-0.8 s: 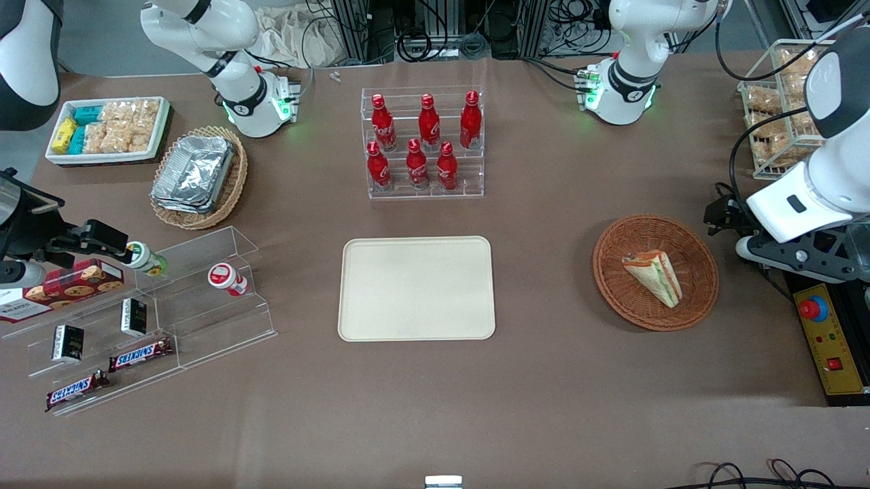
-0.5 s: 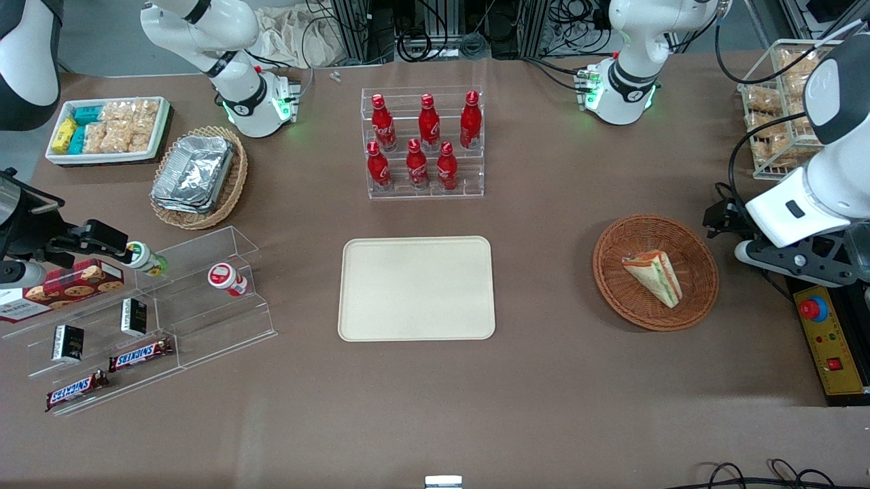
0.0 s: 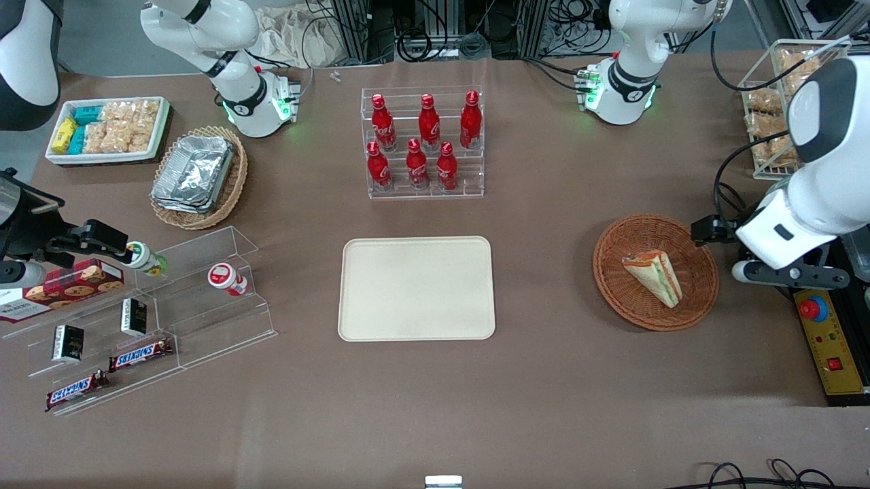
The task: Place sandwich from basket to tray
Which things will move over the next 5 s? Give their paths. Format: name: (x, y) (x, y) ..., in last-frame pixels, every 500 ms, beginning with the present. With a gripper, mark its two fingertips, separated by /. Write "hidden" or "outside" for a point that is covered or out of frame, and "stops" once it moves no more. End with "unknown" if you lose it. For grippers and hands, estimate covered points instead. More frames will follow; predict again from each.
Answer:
wrapped triangular sandwich: (655, 277) (655, 277) (655, 277) (655, 277) (657, 278) (659, 278) (673, 271) (674, 256) (597, 254) (507, 273) (472, 289)
gripper: (697, 242)/(751, 247) (668, 265)/(710, 251) (647, 274)/(677, 252) (647, 272)/(674, 249) (645, 275)/(669, 252) (648, 277)/(660, 263) (667, 272)/(674, 265) (688, 247)/(697, 243) (590, 227)/(600, 226) (490, 254)/(498, 253) (461, 276)/(469, 275)

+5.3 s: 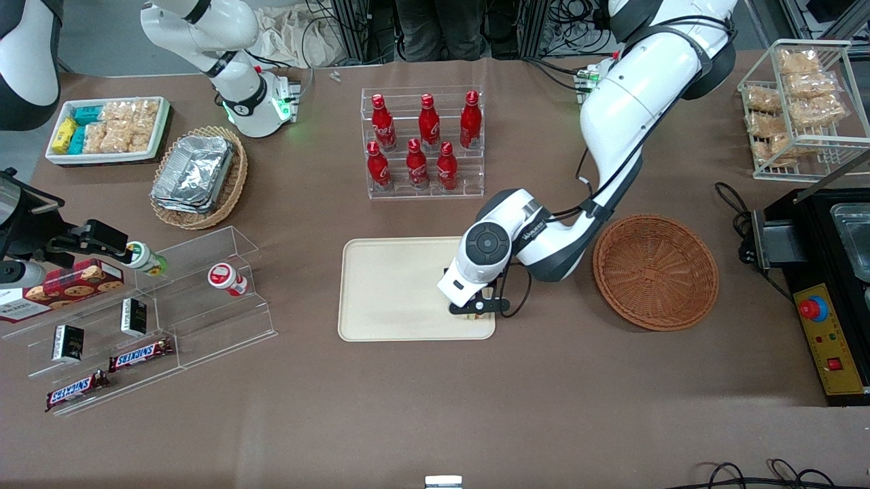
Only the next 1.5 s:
gripper: (466, 280)/(474, 280) (461, 286)/(487, 284) (461, 292)/(501, 288) (544, 272)/(593, 272)

